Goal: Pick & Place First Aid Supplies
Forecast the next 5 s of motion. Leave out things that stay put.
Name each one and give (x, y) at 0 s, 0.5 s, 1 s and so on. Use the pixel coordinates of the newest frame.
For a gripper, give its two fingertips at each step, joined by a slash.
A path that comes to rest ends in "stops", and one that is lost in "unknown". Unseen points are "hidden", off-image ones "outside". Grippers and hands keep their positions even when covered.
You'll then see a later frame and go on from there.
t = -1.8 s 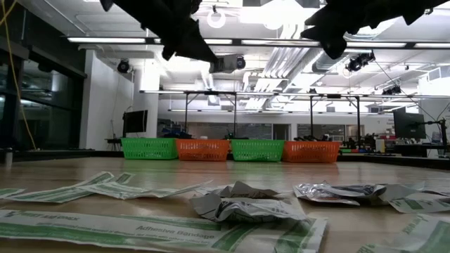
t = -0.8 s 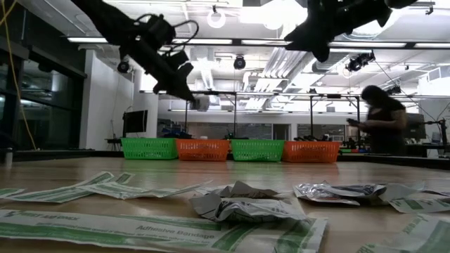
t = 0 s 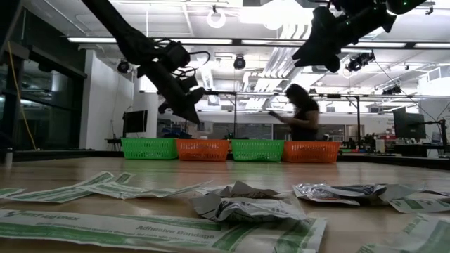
small white packet: (205, 127) (200, 136) hidden hidden hidden hidden hidden hidden hidden hidden hidden
robot's left gripper: (198, 122)/(198, 122) (198, 126)/(199, 125) (199, 111)/(203, 110) (195, 97)/(198, 96) (189, 97)/(191, 95) (152, 102)/(154, 99) (118, 121)/(119, 115) (93, 138)/(95, 129) (87, 164)/(92, 142) (88, 173)/(100, 147) (95, 189)/(109, 165)
robot's right gripper: (292, 60)/(294, 66) (294, 63)/(296, 69) (295, 59)/(296, 66) (297, 54)/(297, 61) (308, 47)/(305, 56) (320, 45)/(315, 55) (328, 44)/(322, 54) (352, 53)/(347, 63) (355, 49)/(350, 60) (354, 45)/(349, 56) (352, 39)/(346, 51)

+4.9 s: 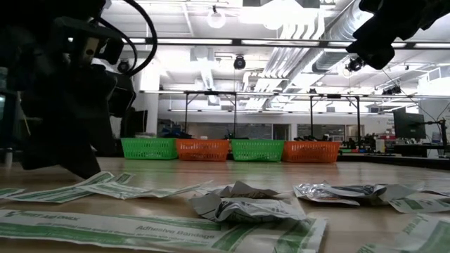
green and white wrapped bandage: (65, 190) (63, 191) (62, 191) (59, 190) (60, 181) (98, 161) (148, 104) (196, 51) (214, 33) (226, 20) (235, 7)
green and white wrapped bandage: (141, 190) (141, 190) (141, 190) (141, 190) (142, 189) (150, 188) (159, 187) (166, 186) stops
robot's left gripper: (95, 188)/(108, 163) (91, 191)/(104, 167) (104, 204)/(119, 183) (101, 206)/(108, 196) (104, 198)/(104, 197) (143, 141)/(143, 141) (170, 78)/(170, 78) (197, 34)/(197, 34) (211, 14)/(211, 14) (215, 3)/(215, 3) outside
robot's right gripper: (353, 38)/(347, 50) (351, 34)/(345, 47) (350, 32)/(344, 45) (351, 31)/(345, 44) (352, 32)/(346, 45) (352, 32)/(346, 45) (350, 32)/(344, 44) (338, 22)/(334, 34) (304, 5)/(300, 18) (270, 7)/(270, 24) (251, 9)/(252, 26)

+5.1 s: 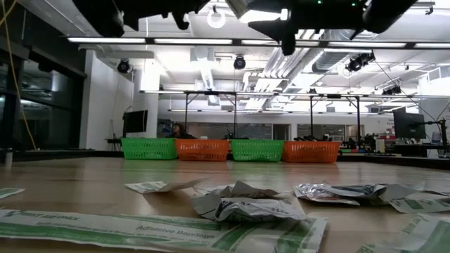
green and white wrapped bandage: (236, 4) (238, 3) (238, 3) (238, 6) (248, 26) (280, 69) (296, 107) (300, 129) hidden hidden hidden
robot's left gripper: outside outside outside outside (220, 1)/outside (216, 24)/(223, 16) (205, 39)/(208, 32) (194, 49)/(196, 43) (187, 53)/(186, 48) (186, 51)/(183, 44) (201, 60)/(196, 50)
robot's right gripper: (246, 9)/(248, 25) (240, 3)/(241, 16) (241, 9)/(241, 12) (242, 9)/(242, 9) (253, 33)/(253, 33) (291, 71)/(291, 71) (305, 107)/(305, 107) (310, 130)/(310, 130) (313, 131)/(313, 130) (309, 118)/(310, 115) (306, 87)/(308, 87)

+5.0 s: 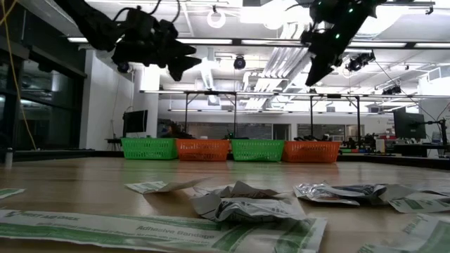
green and white wrapped bandage: (166, 186) (166, 186) (166, 186) (166, 186) (166, 186) (166, 186) (167, 183) (162, 177) (178, 146) (244, 82) (298, 29)
robot's left gripper: (201, 60)/(196, 50) (205, 87)/(202, 75) (175, 86)/(174, 72) (171, 113)/(167, 101) (162, 161)/(156, 155) (150, 202)/(141, 209) (134, 223)/(130, 229) (131, 218)/(131, 218) (166, 130)/(166, 130) (242, 57)/(242, 57) (283, 23)/(283, 23)
robot's right gripper: (306, 87)/(308, 87) (330, 72)/(330, 75) (352, 64)/(349, 69) (350, 56)/(347, 61) (351, 54)/(348, 60) (353, 57)/(349, 63) (357, 60)/(353, 66) (358, 61)/(354, 67) (359, 60)/(354, 66) (342, 39)/(338, 47) (325, 22)/(323, 29)

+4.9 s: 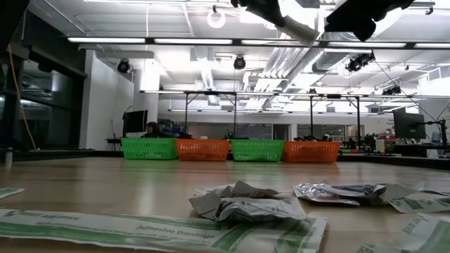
green and white wrapped bandage: (297, 30) (302, 25) (306, 20) (307, 20) (305, 27) (305, 52) (305, 82) (305, 111) (305, 122) (306, 132) (306, 140)
robot's left gripper: (281, 25)/(281, 25) (291, 12)/(291, 12) (289, 15)/(289, 15) (289, 15)/(290, 15) (279, 12)/(286, 13) (222, 25)/(224, 30) (202, 63)/(202, 67) (205, 81)/(204, 80) (204, 69)/(200, 64) (202, 63)/(196, 59) (202, 61)/(197, 57)
robot's right gripper: (326, 23)/(324, 31) (313, 18)/(312, 26) (311, 18)/(310, 21) (310, 21)/(310, 21) (312, 28)/(312, 28) (312, 42)/(312, 42) (308, 90)/(308, 90) (308, 108)/(308, 108) (302, 127)/(302, 127) (309, 136)/(309, 136) (309, 136)/(310, 136)

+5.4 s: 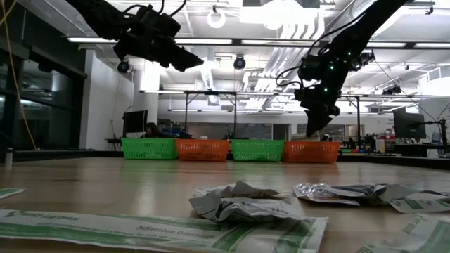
robot's left gripper: (202, 62)/(197, 57) (203, 63)/(198, 59) (211, 70)/(207, 65) (206, 81)/(206, 74) (148, 84)/(139, 67) (26, 85)/outside outside outside outside outside outside
robot's right gripper: (308, 137)/(312, 137) (307, 112)/(312, 113) (301, 82)/(307, 85) (319, 50)/(320, 56) (346, 32)/(339, 42) (347, 29)/(339, 40) (347, 29)/(339, 40) stops

